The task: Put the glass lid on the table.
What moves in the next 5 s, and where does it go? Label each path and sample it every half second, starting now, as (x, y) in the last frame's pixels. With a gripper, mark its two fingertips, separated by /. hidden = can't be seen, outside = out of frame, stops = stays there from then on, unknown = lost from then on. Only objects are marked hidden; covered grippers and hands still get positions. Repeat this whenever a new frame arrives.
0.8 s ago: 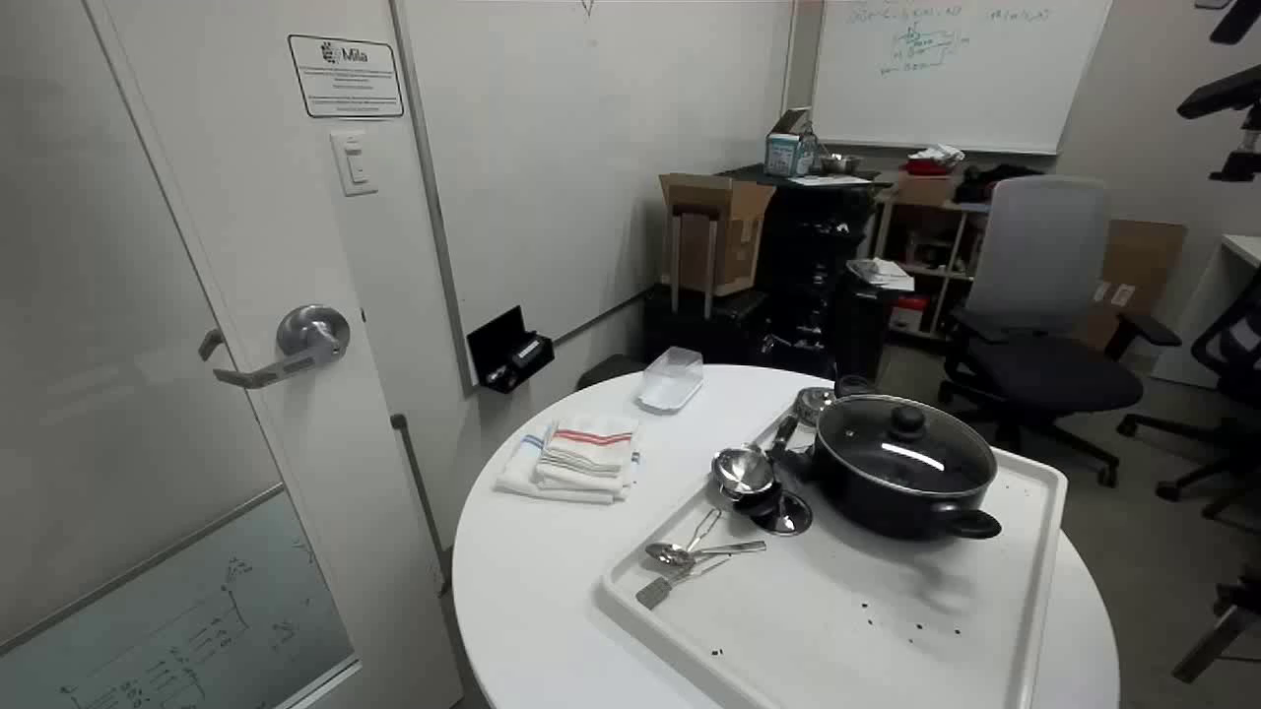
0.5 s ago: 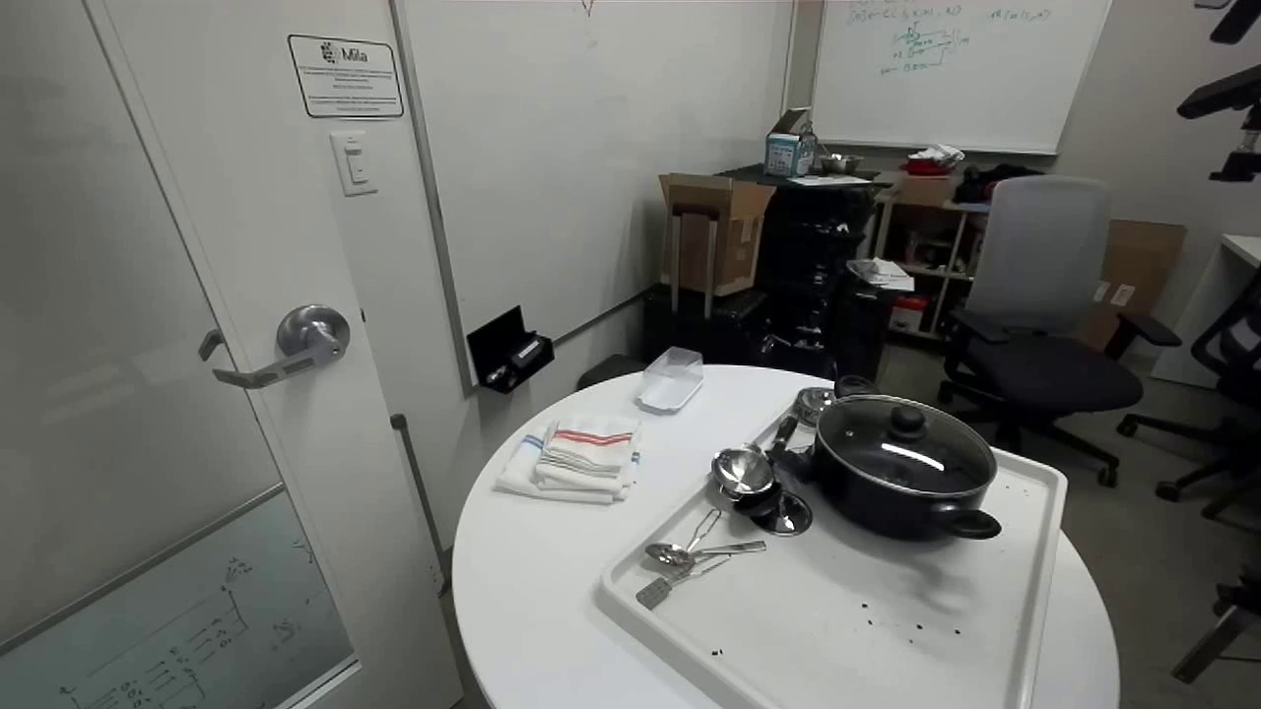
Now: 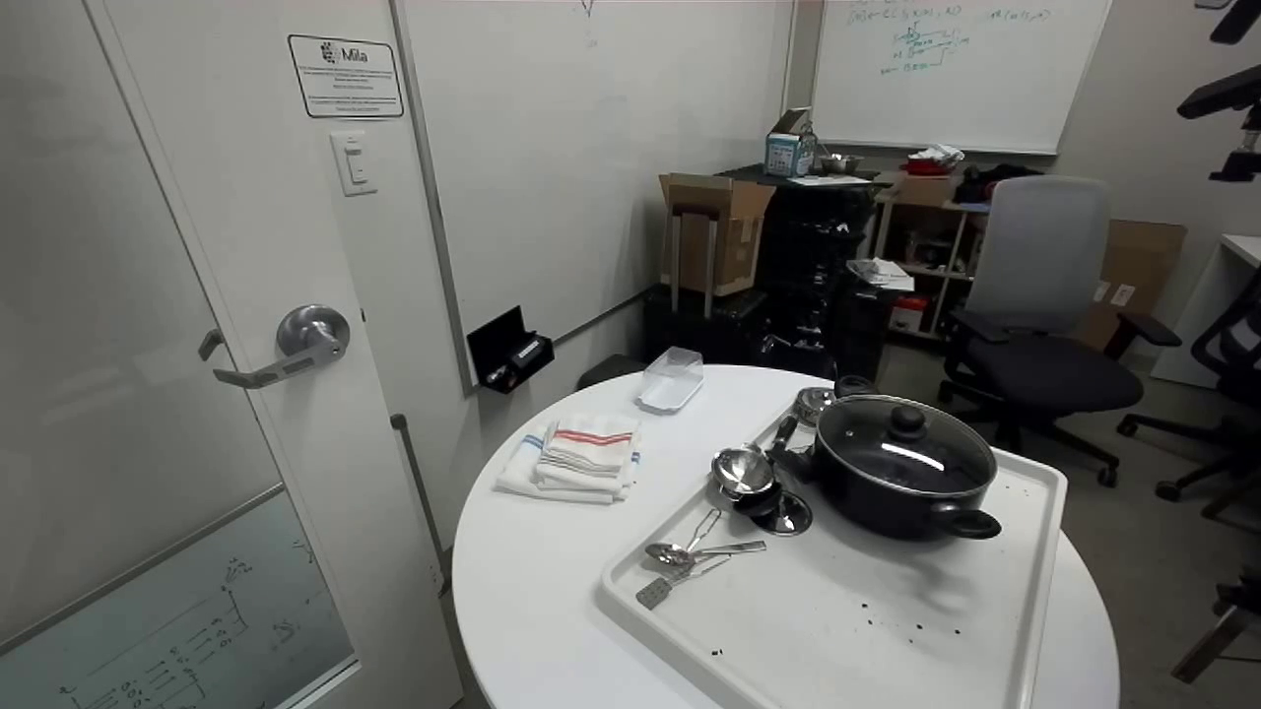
gripper: (1220, 42)/(1204, 12) (1185, 83)/(1162, 64) (1102, 175)/(1067, 180) (1041, 249)/(1004, 264) (984, 299)/(949, 317) (956, 343)/(924, 366) (935, 375)/(905, 401) (933, 395)/(904, 423) (932, 399)/(902, 426) (922, 408)/(903, 426) (919, 410)/(904, 424)

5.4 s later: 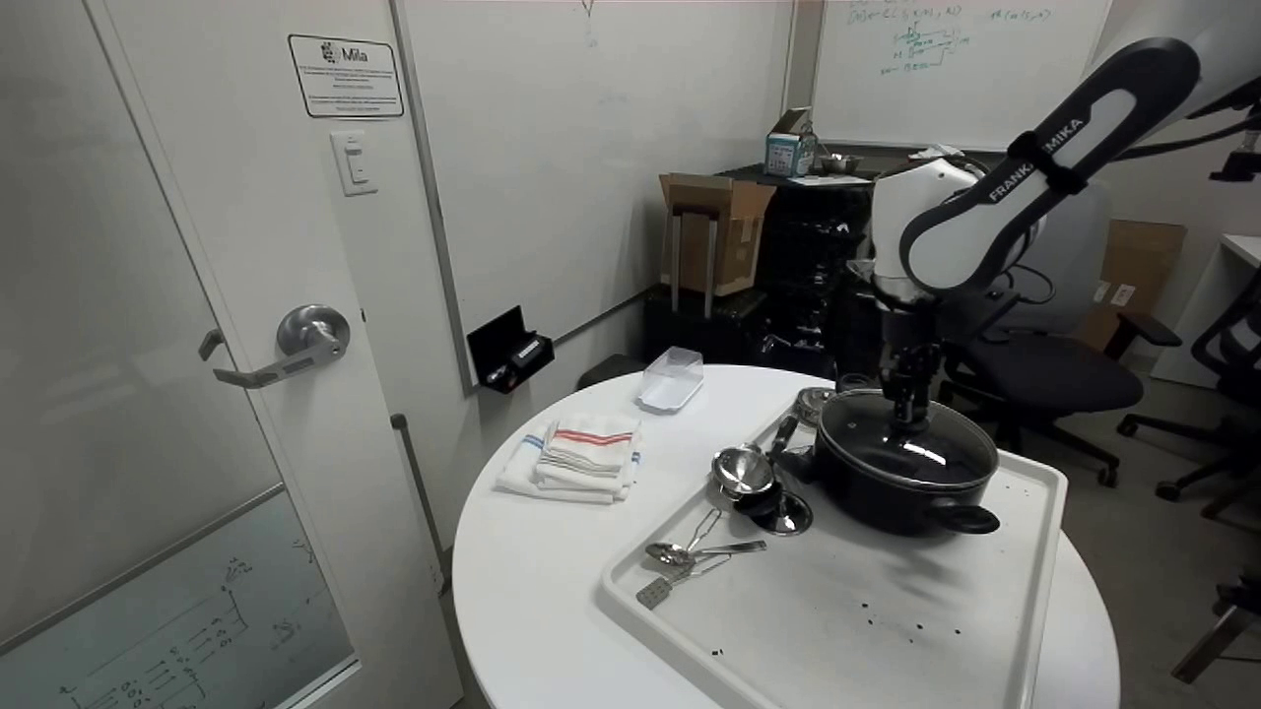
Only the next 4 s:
glass lid with black knob: (906, 435) (917, 410) (918, 425) (906, 477) (896, 542) (895, 596) (890, 626) (881, 630) (877, 624)
gripper: (921, 405)/(905, 419) (933, 376)/(917, 389) (930, 384)/(917, 403) (913, 429)/(904, 457) (898, 490)/(893, 525) (897, 545)/(896, 585) (890, 575)/(889, 616) (885, 585)/(885, 624) (883, 576)/(884, 611)

